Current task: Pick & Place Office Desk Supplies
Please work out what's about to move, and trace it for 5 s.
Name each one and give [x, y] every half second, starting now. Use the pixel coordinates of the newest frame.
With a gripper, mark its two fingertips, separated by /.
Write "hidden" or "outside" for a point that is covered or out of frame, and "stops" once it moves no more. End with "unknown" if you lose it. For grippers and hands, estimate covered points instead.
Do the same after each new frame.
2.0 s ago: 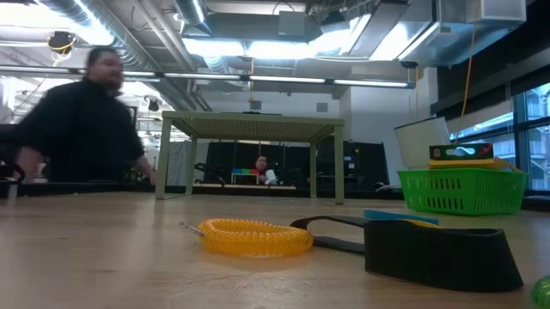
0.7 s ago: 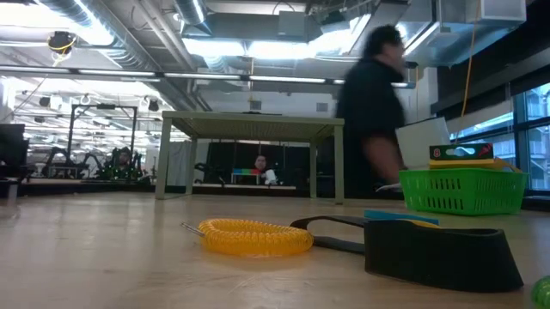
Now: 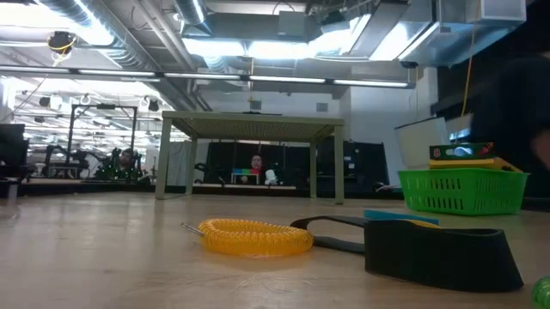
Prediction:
robot's left gripper: outside outside outside [237, 174]/[181, 183] [243, 251]/[204, 266] [224, 262]/[217, 266] [276, 19]/[274, 17] outside outside outside outside

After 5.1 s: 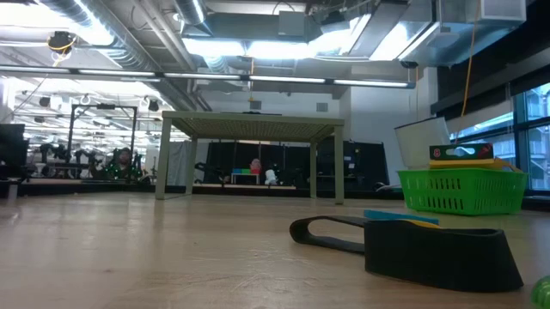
narrow black rubber band: [338, 234] [338, 234] [338, 234] [338, 234] [338, 234] [338, 234] [338, 234] [338, 234] [337, 225] [312, 197] hidden
robot's left gripper: outside outside outside outside outside outside [303, 42]/[293, 22] [316, 207]/[299, 228] [320, 227]/[314, 235] [303, 175]/[302, 175] outside

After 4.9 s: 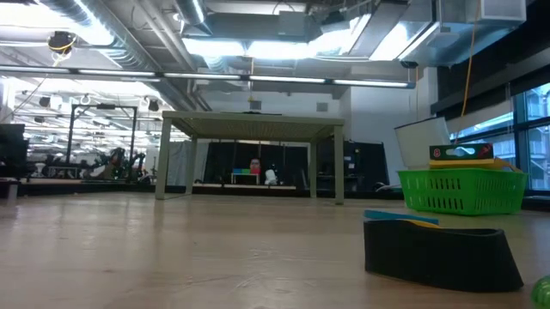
wide black rubber band: [441, 255] [441, 255] [441, 255] [441, 255] [441, 255] [441, 255] [441, 255] [441, 254] [441, 252] [437, 249] [340, 66]
robot's left gripper: outside outside [121, 6]/[120, 4] outside outside outside outside [79, 46]/[68, 36] [102, 37]/[93, 23] [146, 31]/[145, 22] outside
robot's right gripper: outside outside outside outside/[332, 12] [311, 11]/[322, 23] [314, 15]/[323, 29] [370, 39]/[367, 62] [432, 172]/[407, 178] [434, 285]/[407, 261] [406, 248]/[405, 247] [311, 51]/[312, 52]

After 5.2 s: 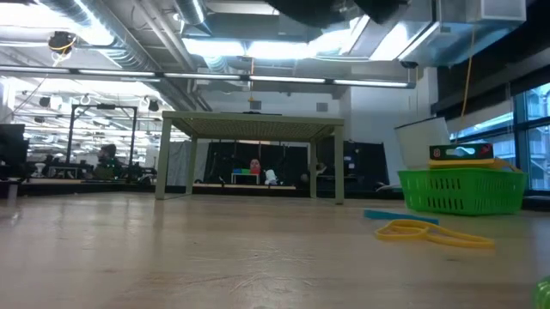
robot's right gripper: [283, 6]/[283, 6] outside outside outside outside outside outside outside outside outside outside

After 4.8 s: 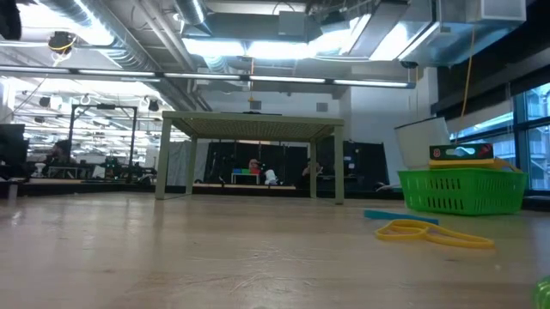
blue rubber band: [400, 218] [400, 218] [400, 218] [400, 218] [400, 218] [400, 218] [396, 218] [349, 136] hidden hidden hidden
robot's left gripper: outside outside outside outside [43, 66]/[27, 57] [84, 53]/[68, 42] [116, 52]/[106, 45] [140, 48]/[136, 42] outside outside outside
robot's right gripper: outside outside [422, 36]/[420, 48] [396, 154]/[404, 158] [354, 174]/[366, 181] [358, 212]/[371, 214] [361, 225]/[363, 225] [326, 165]/[327, 165] outside outside outside

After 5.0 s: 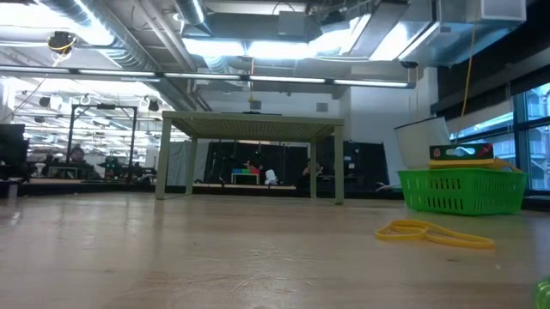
robot's left gripper: outside outside outside outside outside outside outside outside outside [98, 59]/[88, 59] [80, 60]/[64, 60]
robot's right gripper: outside outside outside outside outside outside outside outside outside [432, 118]/[421, 129] [408, 201]/[402, 192]

